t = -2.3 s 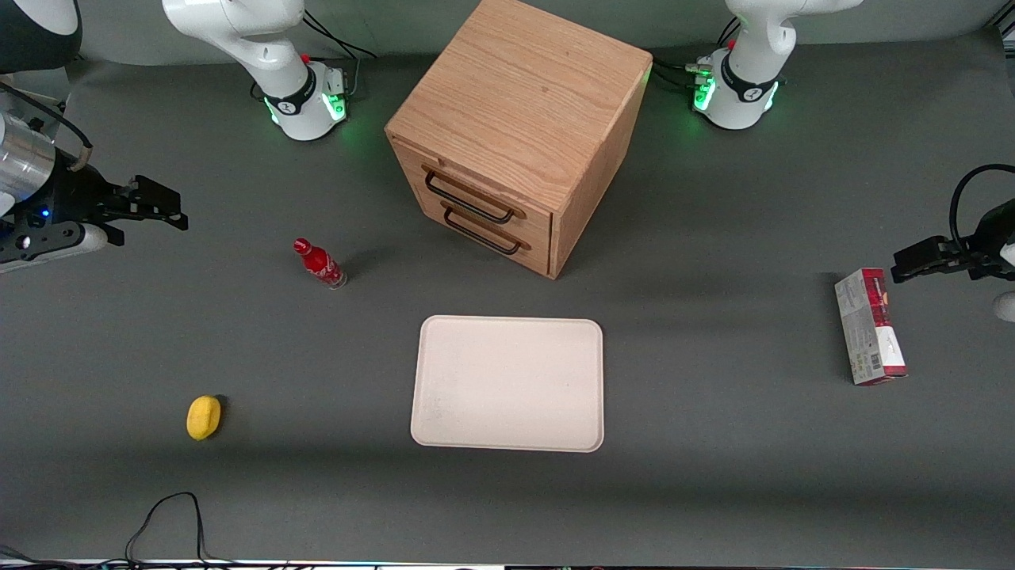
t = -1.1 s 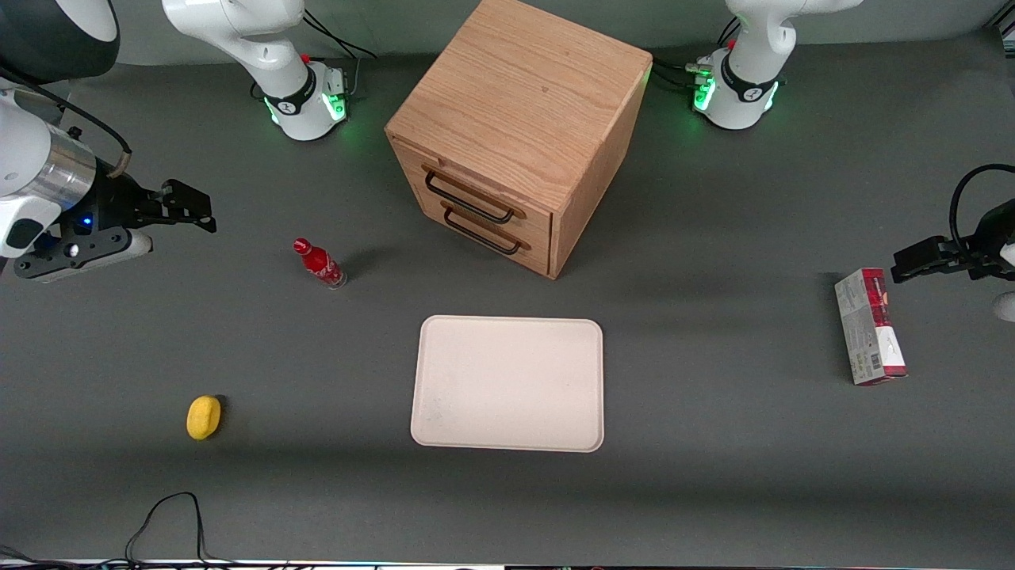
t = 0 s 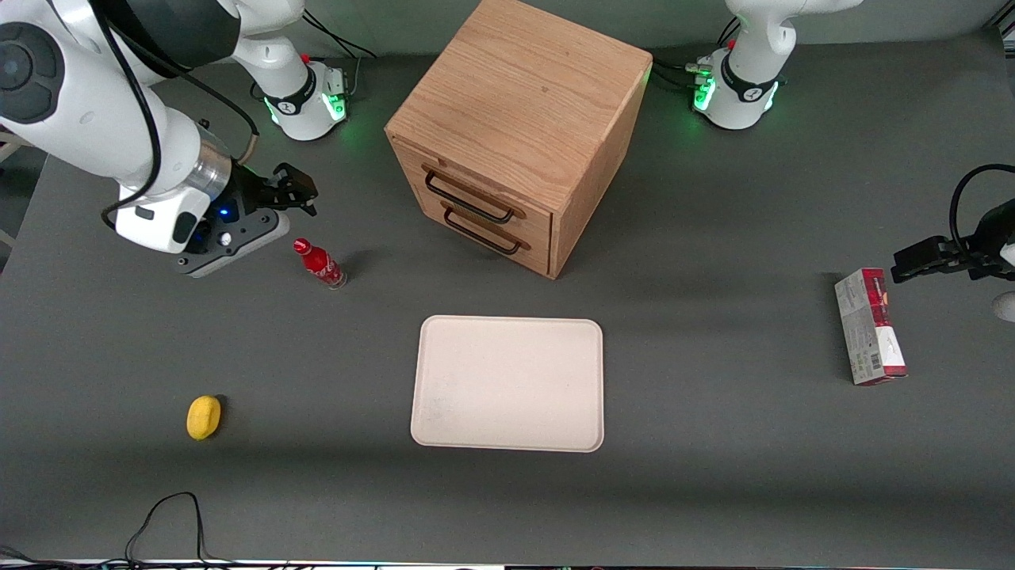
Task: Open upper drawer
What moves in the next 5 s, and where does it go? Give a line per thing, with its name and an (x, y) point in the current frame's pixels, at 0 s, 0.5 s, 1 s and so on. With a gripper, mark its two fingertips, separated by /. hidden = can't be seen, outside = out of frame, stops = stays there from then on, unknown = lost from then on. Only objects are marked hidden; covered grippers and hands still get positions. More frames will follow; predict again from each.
gripper: (256, 239)/(311, 211) (302, 244)/(352, 213) (342, 241)/(387, 207) (374, 235)/(413, 195) (411, 226)/(445, 185) (421, 228)/(453, 187) (431, 230)/(460, 188) (435, 231)/(463, 190) (438, 238)/(466, 197) (441, 242)/(468, 201) (431, 256)/(458, 215)

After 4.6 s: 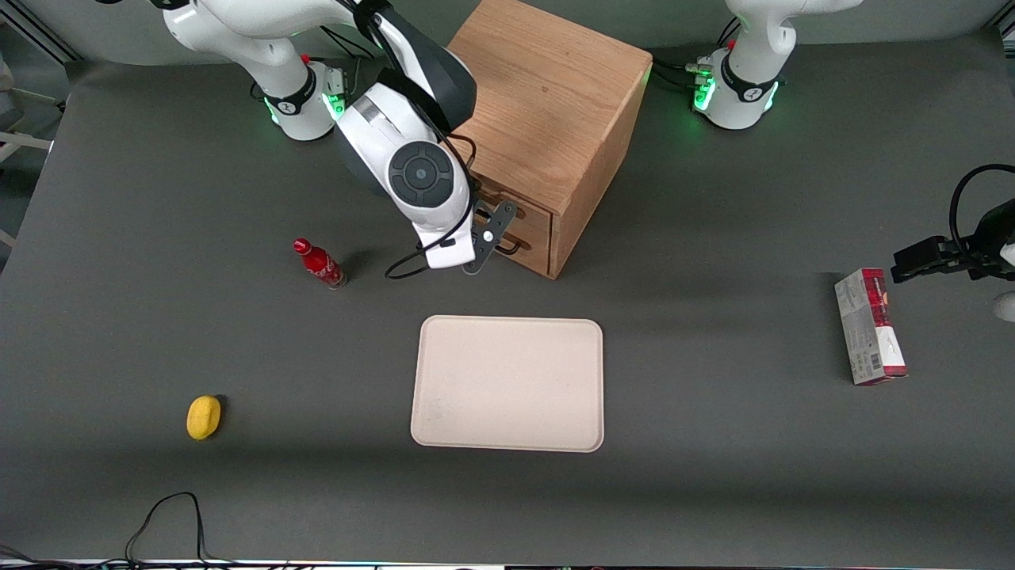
upper wooden drawer: (512, 128) (504, 141) (496, 153) (488, 167) (479, 181) (471, 193) (464, 205) (456, 218) (449, 227) (442, 238) (440, 242)
gripper: (440, 244)/(467, 203) (429, 259)/(456, 217) (420, 271)/(448, 230) (413, 287)/(442, 247) (406, 302)/(436, 262) (396, 317)/(427, 277) (390, 329)/(422, 289) (379, 341)/(412, 301) (370, 349)/(404, 309) (360, 360)/(395, 321) (354, 368)/(389, 330)

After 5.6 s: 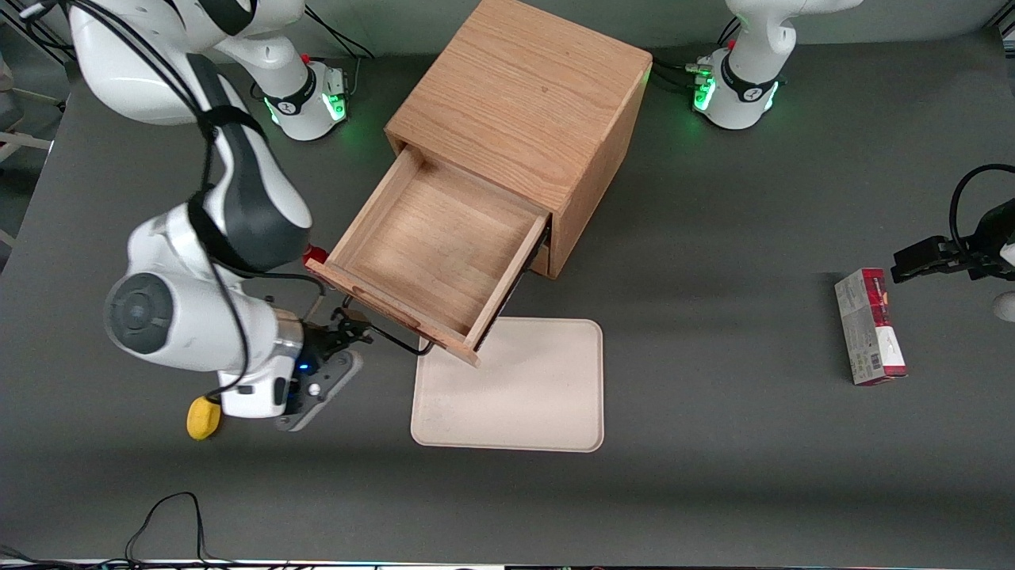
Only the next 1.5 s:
gripper: (326, 380)/(366, 340) (215, 325)/(263, 287) (129, 259)/(185, 239) (133, 244)/(189, 226)

